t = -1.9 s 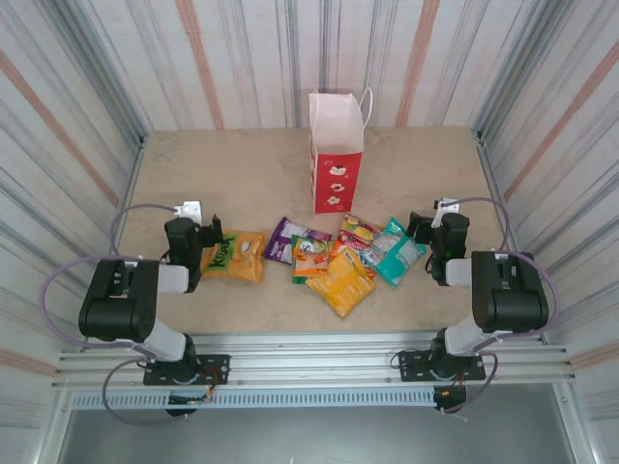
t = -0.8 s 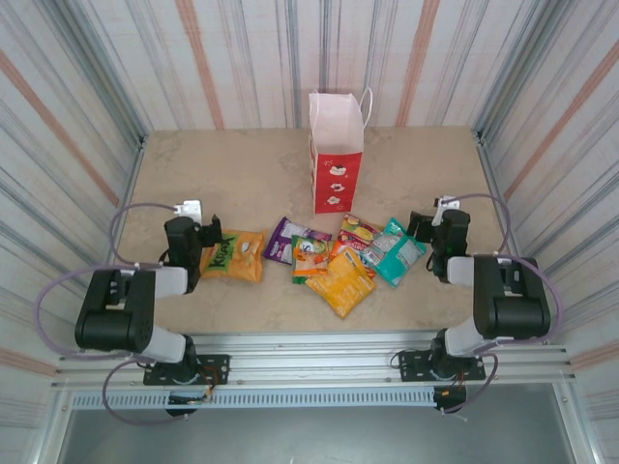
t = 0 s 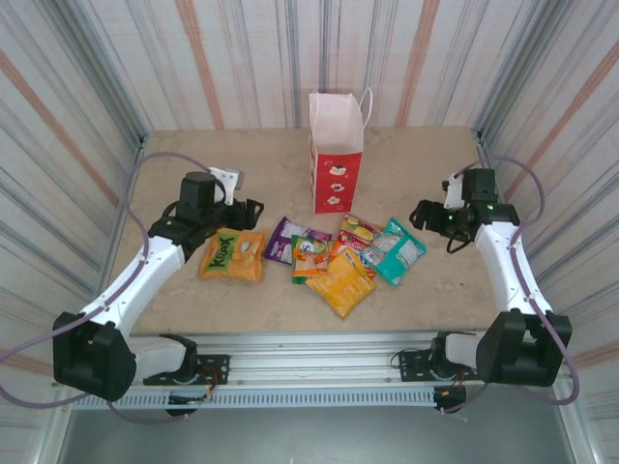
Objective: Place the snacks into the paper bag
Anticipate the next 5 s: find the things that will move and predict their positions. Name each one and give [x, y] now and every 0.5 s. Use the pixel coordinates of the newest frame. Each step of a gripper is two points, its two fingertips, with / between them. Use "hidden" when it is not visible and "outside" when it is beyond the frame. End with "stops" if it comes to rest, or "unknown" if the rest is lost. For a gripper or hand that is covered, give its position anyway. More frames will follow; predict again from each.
teal snack pouch: [393, 252] [393, 252] [393, 252] [393, 255] [394, 257] [394, 256] [395, 254] [395, 251] [399, 234] [396, 203] [389, 143]
robot's left gripper: [237, 203]/[262, 207] [264, 219]/[282, 226] [273, 220]/[289, 230] [280, 219]/[296, 230] [279, 216]/[295, 227] [277, 213]/[293, 224] [277, 213]/[293, 224] [277, 214]/[293, 225] [277, 213]/[294, 225] [267, 206]/[286, 214] [260, 204]/[281, 209]
robot's right gripper: [410, 219]/[439, 227] [401, 227]/[418, 220] [396, 228]/[405, 220] [396, 234]/[399, 231] [398, 226]/[398, 226] [399, 228]/[404, 221] [391, 233]/[398, 226] [392, 236]/[392, 235] [401, 211]/[401, 211] [410, 179]/[410, 179] [396, 117]/[396, 117]

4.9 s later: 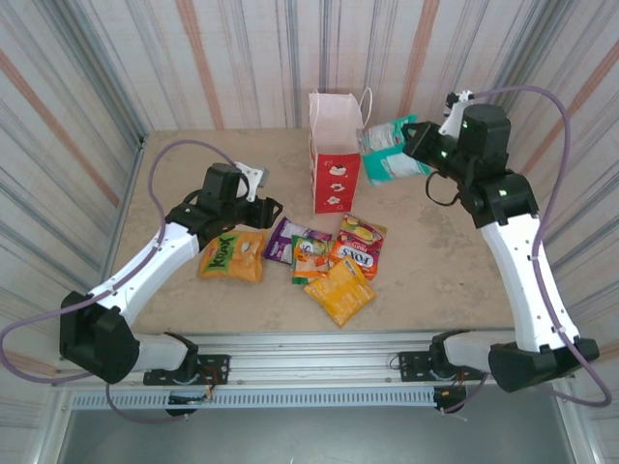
teal snack pouch: [394, 151] [373, 113] [357, 97] hidden hidden [339, 158] stops
small orange snack packet: [311, 262] [311, 262] [311, 262] [311, 262] [311, 262] [311, 262] [311, 262] [311, 265] [311, 261] [317, 240] [331, 193]
robot's left gripper: [260, 203]/[281, 208] [260, 205]/[281, 209] [260, 206]/[280, 210] [265, 214]/[284, 217] [269, 232]/[287, 230] [285, 256]/[299, 252] [286, 264]/[298, 260] [282, 271]/[294, 267] [281, 275]/[293, 272] [278, 266]/[292, 262] [268, 253]/[284, 249]
robot's right gripper: [404, 129]/[404, 129] [375, 81]/[375, 81] [363, 76]/[364, 76] [350, 84]/[356, 90] [344, 101]/[356, 108] [355, 183]/[367, 187] [327, 248]/[341, 252] [315, 265]/[330, 270] [314, 265]/[320, 267] [318, 253]/[320, 254] [330, 224]/[331, 224]

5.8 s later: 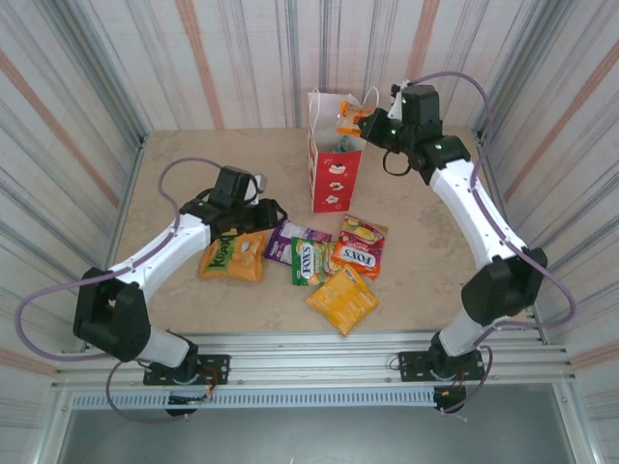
orange chip bag with green label: [232, 255] [232, 255] [232, 255] [232, 255] [232, 255] [232, 255] [233, 256] [236, 254] [249, 245] [277, 189] [310, 109]
robot's left gripper: [270, 220]/[286, 216] [268, 215]/[283, 211] [265, 219]/[280, 214] [234, 250]/[248, 242] [218, 272]/[231, 260] [218, 266]/[227, 256] [221, 268]/[230, 259] [220, 267]/[230, 258] [215, 262]/[225, 252] [214, 239]/[225, 229] [242, 209]/[254, 201]
robot's right gripper: [360, 124]/[360, 124] [339, 112]/[348, 117] [332, 144]/[344, 148] [296, 223]/[313, 223] [265, 252]/[284, 253] [249, 255]/[267, 257] [242, 258]/[258, 261] [245, 256]/[249, 257] [257, 249]/[259, 250] [292, 200]/[292, 200] [322, 117]/[323, 117]

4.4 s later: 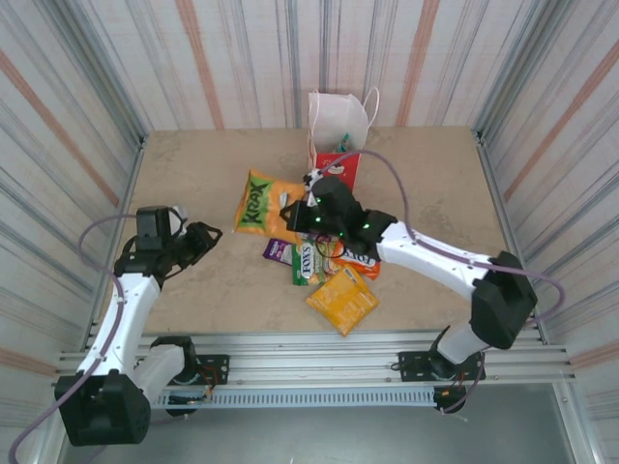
orange chip bag with green label: [270, 206] [304, 121] [334, 61] [336, 72] [346, 58] [358, 57] [345, 85] [339, 111] [332, 136] [328, 152] [328, 152]
robot's left gripper: [210, 243]/[221, 233] [237, 215]/[249, 207] [248, 196]/[260, 189] [250, 196]/[261, 188] [251, 197]/[262, 189] [253, 197]/[264, 190] [255, 198]/[266, 191] [254, 198]/[266, 191] [262, 206]/[274, 199] [286, 256]/[298, 250] [310, 294]/[323, 291]
robot's right gripper: [282, 214]/[283, 214] [315, 137]/[316, 137] [342, 83]/[343, 83] [345, 95]/[345, 95] [352, 82]/[352, 82] [364, 81]/[364, 81] [351, 104]/[351, 104] [340, 111]/[345, 112] [342, 124]/[354, 128] [358, 177]/[368, 179] [362, 255]/[372, 258]

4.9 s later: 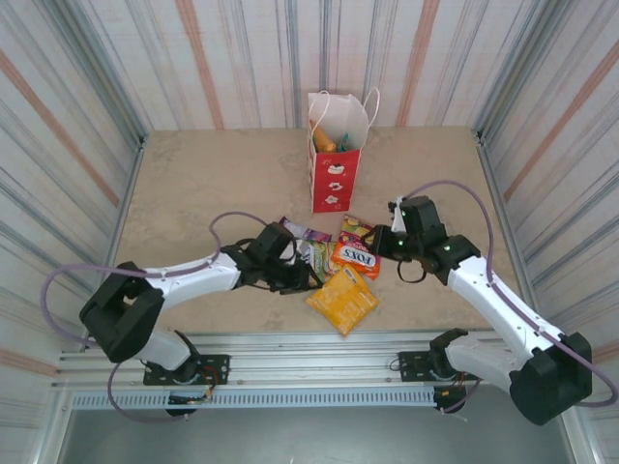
yellow snack bag: [342, 301] [350, 306] [352, 307] [347, 299] [345, 276] [340, 220] [340, 184] [344, 168] [349, 156] [350, 153] [353, 132]
robot's left gripper: [308, 288]/[321, 285] [316, 295]/[329, 293] [317, 298]/[329, 297] [327, 297]/[337, 296] [333, 280]/[336, 280] [324, 223]/[328, 224] [322, 171]/[324, 171] [320, 158]/[320, 158] [328, 150]/[329, 150] [325, 148]/[325, 148] [308, 152]/[316, 149]
robot's right gripper: [361, 241]/[372, 243] [369, 296]/[380, 302] [369, 311]/[381, 319] [362, 307]/[370, 313] [364, 281]/[373, 288] [374, 214]/[386, 220] [364, 180]/[373, 182] [370, 179]/[377, 182] [357, 178]/[360, 180] [363, 160]/[364, 160] [365, 144]/[366, 145]

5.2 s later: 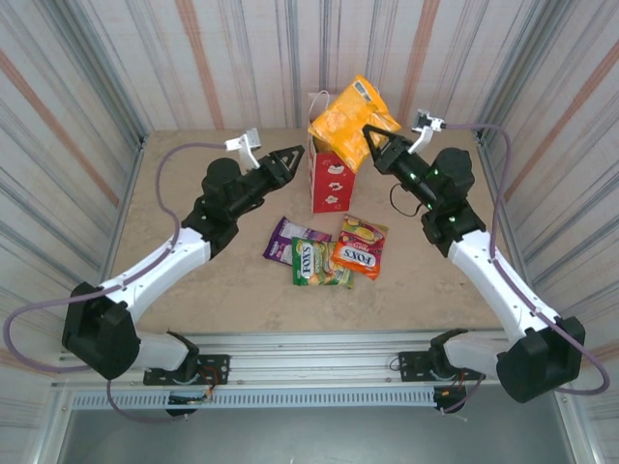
yellow snack bag: [354, 122] [344, 88] [355, 63] [346, 87] [331, 123] [330, 141] stops
green Fox's candy bag: [322, 263] [322, 263] [322, 263] [322, 263] [322, 263] [322, 263] [322, 263] [321, 262] [321, 260] [317, 256] [304, 239]
robot's left gripper: [292, 154]/[301, 149] [267, 167]/[278, 160] [263, 171]/[274, 164] [263, 172]/[275, 165] [265, 179]/[277, 173] [271, 193]/[282, 186] [282, 225]/[294, 218] [292, 260]/[305, 255] [298, 266]/[303, 264] [300, 251]/[300, 251] [304, 233]/[304, 233]
robot's right gripper: [365, 129]/[368, 130] [348, 92]/[352, 93] [359, 60]/[364, 60] [347, 91]/[352, 91] [330, 113]/[347, 111] [332, 120]/[351, 118] [345, 172]/[364, 171] [345, 214]/[363, 215] [345, 221]/[362, 223] [354, 215]/[370, 216] [346, 220]/[361, 213]

